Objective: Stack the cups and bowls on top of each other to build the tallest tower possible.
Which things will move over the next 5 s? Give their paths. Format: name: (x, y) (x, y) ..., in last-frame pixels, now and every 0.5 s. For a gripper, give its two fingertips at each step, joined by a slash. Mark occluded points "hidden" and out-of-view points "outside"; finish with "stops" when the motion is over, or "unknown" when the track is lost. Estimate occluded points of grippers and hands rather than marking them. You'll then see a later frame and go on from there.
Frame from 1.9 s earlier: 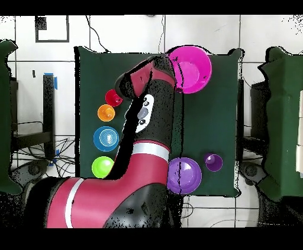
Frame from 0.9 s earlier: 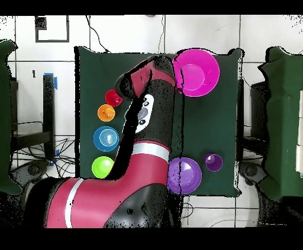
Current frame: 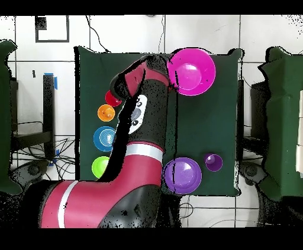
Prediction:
large pink bowl: (191, 72) (179, 71) (178, 68) (185, 62) (186, 60) (186, 65) (185, 71) (185, 74) (185, 75) (186, 74) (187, 73)
robot gripper: (178, 88)/(176, 90) (168, 88)/(165, 90) (167, 86)/(165, 88) (174, 82)/(172, 84) (177, 80)/(175, 83) (178, 85)/(175, 87) (178, 91)/(175, 93) (178, 95)/(175, 96) (180, 95)/(177, 97) (181, 94)/(178, 96) (183, 93)/(180, 95)

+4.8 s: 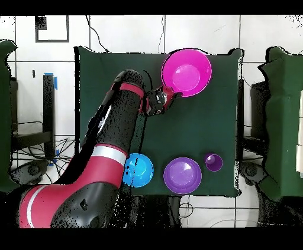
large pink bowl: (187, 73) (188, 73) (191, 75) (192, 77) (191, 78) (189, 77) (188, 75) (187, 72) (187, 71) (187, 69) (189, 70)
robot gripper: (182, 93)/(179, 95) (184, 93)/(181, 95) (186, 95)/(183, 97) (187, 98)/(184, 99) (186, 98)/(184, 100) (185, 98)/(182, 99) (185, 96)/(182, 97) (185, 94)/(182, 95) (186, 91)/(183, 93) (186, 91)/(183, 92) (188, 91)/(186, 93)

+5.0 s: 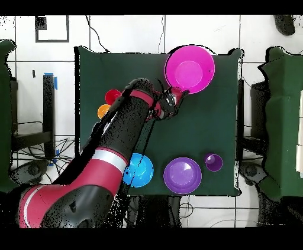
large pink bowl: (189, 70) (191, 70) (191, 70) (192, 71) (195, 73) (199, 74) stops
robot gripper: (188, 91)/(186, 93) (190, 91)/(187, 93) (190, 91)/(187, 93) (191, 93)/(188, 95) (194, 95)/(191, 96) (197, 95)/(194, 97) stops

